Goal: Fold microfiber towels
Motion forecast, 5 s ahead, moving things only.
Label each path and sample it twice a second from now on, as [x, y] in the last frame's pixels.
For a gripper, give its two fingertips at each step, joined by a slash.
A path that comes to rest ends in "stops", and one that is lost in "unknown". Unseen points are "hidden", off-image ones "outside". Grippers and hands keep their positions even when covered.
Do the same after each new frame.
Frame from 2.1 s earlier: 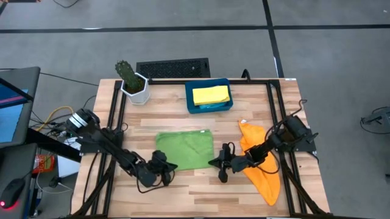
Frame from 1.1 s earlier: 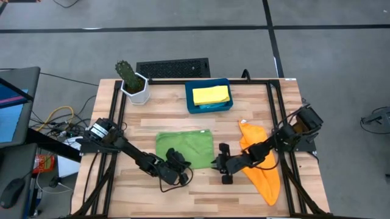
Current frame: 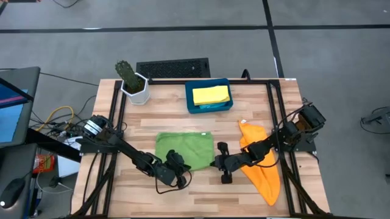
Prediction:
robot's left gripper: [191, 167]/[191, 167] [191, 166]/[191, 166] [191, 167]/[191, 167] [193, 163]/[193, 163] [205, 164]/[205, 164] [203, 159]/[203, 159] [191, 168]/[191, 168] stops
robot's right gripper: [210, 166]/[210, 165] [203, 163]/[203, 162] [201, 163]/[201, 163] [201, 163]/[201, 162] [203, 165]/[203, 164] [203, 168]/[203, 167] [203, 168]/[202, 167] [200, 170]/[200, 169] [196, 169]/[195, 169] stops

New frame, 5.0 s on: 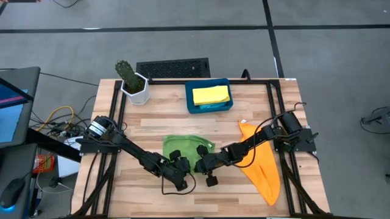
robot's left gripper: [190, 171]/[190, 171] [190, 172]/[190, 172] [189, 173]/[189, 173] [192, 170]/[192, 170] [190, 164]/[190, 164] [188, 164]/[188, 164] [188, 165]/[188, 165] [185, 163]/[185, 163] [182, 167]/[182, 167] [182, 166]/[182, 166] [183, 164]/[183, 164]
robot's right gripper: [195, 172]/[194, 170] [192, 173]/[190, 166] [195, 176]/[192, 169] [204, 164]/[201, 157] [220, 162]/[217, 156] [208, 158]/[206, 152] [198, 152]/[197, 146] [199, 148]/[198, 143] [192, 171]/[192, 168] [190, 171]/[190, 170] [189, 174]/[189, 173]

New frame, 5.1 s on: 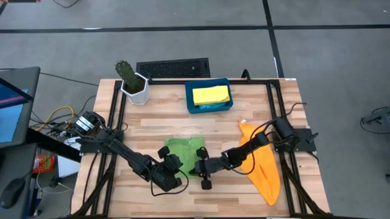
green microfiber towel: [184, 158] [184, 158] [184, 158] [183, 159] [183, 159] [182, 159] [182, 159] [177, 162] stops
robot's left gripper: [183, 164]/[183, 164] [183, 163]/[183, 163] [178, 159]/[178, 159] [168, 169]/[168, 169] [161, 177]/[162, 178] [161, 174]/[162, 175] [162, 177]/[162, 177] [156, 178]/[157, 179] [149, 180]/[152, 181] [152, 177]/[159, 180] [155, 178]/[161, 180]
robot's right gripper: [189, 173]/[189, 172] [189, 143]/[189, 143] [186, 145]/[186, 144] [195, 177]/[195, 176] [193, 180]/[193, 179] [184, 178]/[184, 177] [180, 174]/[180, 173] [181, 176]/[181, 175] [181, 175]/[180, 174] [182, 172]/[182, 171] [182, 172]/[182, 171]

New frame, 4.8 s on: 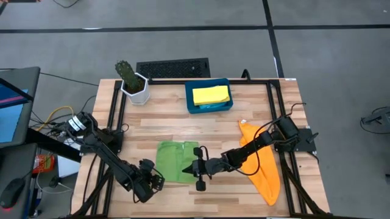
green microfiber towel: [177, 162] [177, 162] [176, 163] [176, 163] [179, 162] [183, 163] [187, 163] [190, 163] [192, 163] stops
robot's left gripper: [152, 177]/[159, 180] [158, 178]/[160, 178] [160, 177]/[160, 177] [155, 180]/[155, 180] [169, 175]/[169, 175] [179, 176]/[179, 176] [191, 174]/[191, 174] [192, 170]/[192, 170] [195, 174]/[195, 174] [201, 174]/[201, 174] [202, 175]/[202, 175]
robot's right gripper: [182, 172]/[182, 171] [181, 174]/[181, 174] [181, 179]/[181, 178] [182, 179]/[182, 179] [180, 180]/[180, 179] [187, 174]/[187, 174] [189, 175]/[189, 174] [195, 176]/[195, 175] [199, 176]/[199, 175] [198, 177]/[198, 176] [202, 178]/[202, 176]

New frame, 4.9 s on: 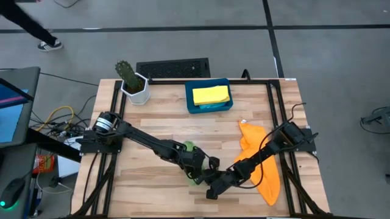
robot's left gripper: [201, 174]/[201, 174] [203, 175]/[203, 175] [203, 172]/[206, 176] [191, 164]/[194, 169] [196, 170]/[197, 174] [193, 175]/[195, 178] [189, 168]/[190, 171] [184, 152]/[186, 156] [175, 150]/[177, 153] [180, 149]/[182, 152] [179, 147]/[181, 150]
robot's right gripper: [199, 178]/[199, 177] [207, 178]/[207, 176] [209, 176]/[209, 173] [204, 164]/[205, 162] [194, 154]/[194, 152] [194, 146]/[194, 144] [194, 153]/[194, 151] [190, 176]/[190, 173] [191, 175]/[191, 173] [203, 181]/[201, 176] [195, 192]/[191, 182]

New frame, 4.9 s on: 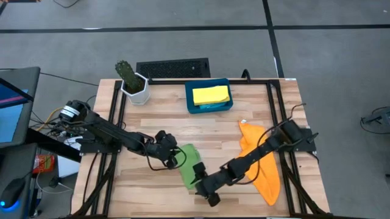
green microfiber towel: [191, 166] [190, 165] [188, 156] [185, 128] [188, 103] [196, 100] [204, 97] [207, 96] [210, 96] stops
robot's left gripper: [179, 148]/[180, 151] [178, 147]/[180, 150] [176, 145]/[177, 148] [161, 125]/[163, 128] [159, 124]/[161, 126] [157, 120]/[159, 122] [157, 118]/[159, 121] [156, 117]/[159, 119] [160, 118]/[162, 120] [189, 104]/[189, 105] [204, 98]/[204, 98]
robot's right gripper: [195, 193]/[191, 183] [197, 180]/[195, 172] [197, 178]/[197, 177] [186, 127]/[186, 127] [187, 92]/[187, 92] [205, 89]/[205, 89] [215, 88]/[215, 88] [221, 88]/[223, 86] [224, 81]/[230, 77] [236, 89]/[240, 87] [231, 92]/[234, 90]

